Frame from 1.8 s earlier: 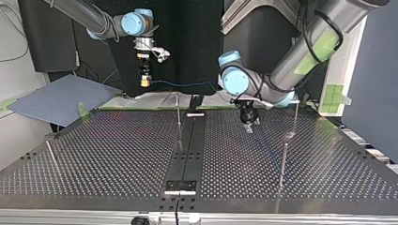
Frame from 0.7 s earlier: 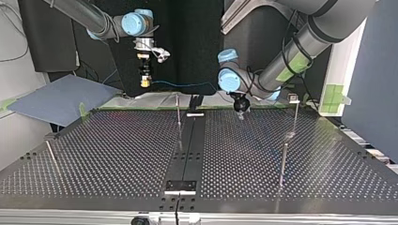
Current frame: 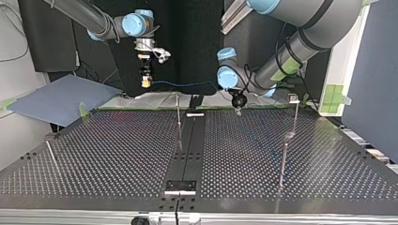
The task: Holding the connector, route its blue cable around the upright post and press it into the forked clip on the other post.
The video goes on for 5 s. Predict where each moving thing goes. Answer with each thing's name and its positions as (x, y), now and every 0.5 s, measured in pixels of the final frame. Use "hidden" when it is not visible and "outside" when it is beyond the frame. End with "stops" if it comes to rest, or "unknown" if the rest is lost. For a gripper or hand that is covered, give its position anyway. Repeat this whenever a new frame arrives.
robot's left gripper: (242, 111) (241, 106) (237, 102) (228, 102) (223, 98) (214, 91) (204, 92) (203, 92) (220, 95) (231, 96) (227, 96)

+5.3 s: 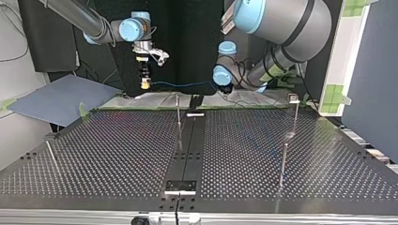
robot's left gripper: (227, 95) (221, 94) (223, 93) (218, 93) (209, 92) (204, 90) (200, 91) (199, 92) (201, 96) (202, 97) (199, 91)
robot's right gripper: (146, 84) (145, 84) (142, 85) (142, 84) (142, 84) (142, 84) (143, 83) (148, 84) (150, 81) (151, 83) (154, 86)

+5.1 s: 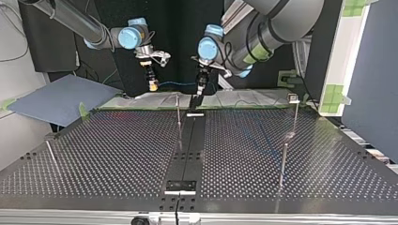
robot's left gripper: (200, 90) (202, 87) (202, 85) (199, 86) (199, 87) (198, 89) (201, 89) (201, 91) (200, 91) (198, 89) (197, 82)

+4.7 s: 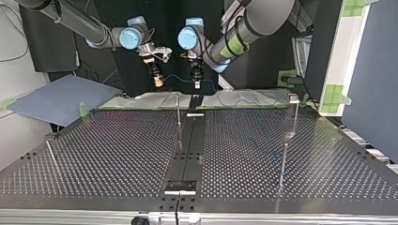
robot's left gripper: (197, 87) (195, 81) (193, 81) (192, 86) (192, 89) (192, 90) (190, 89) (191, 90) (191, 90) (189, 93) (189, 93)
robot's right gripper: (160, 81) (156, 83) (153, 85) (149, 88) (147, 90) (146, 90) (147, 90) (147, 89) (147, 90) (145, 90) (142, 90)

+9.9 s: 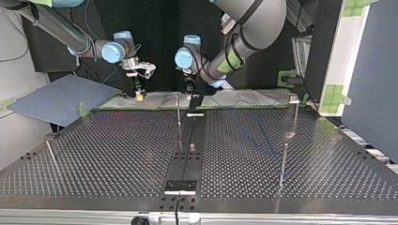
robot's left gripper: (189, 98) (189, 98) (190, 96) (190, 99) (190, 103) (190, 106) (190, 107) (186, 103) (188, 100) (184, 95) (183, 93)
robot's right gripper: (141, 96) (141, 95) (142, 95) (140, 97) (138, 100) stops

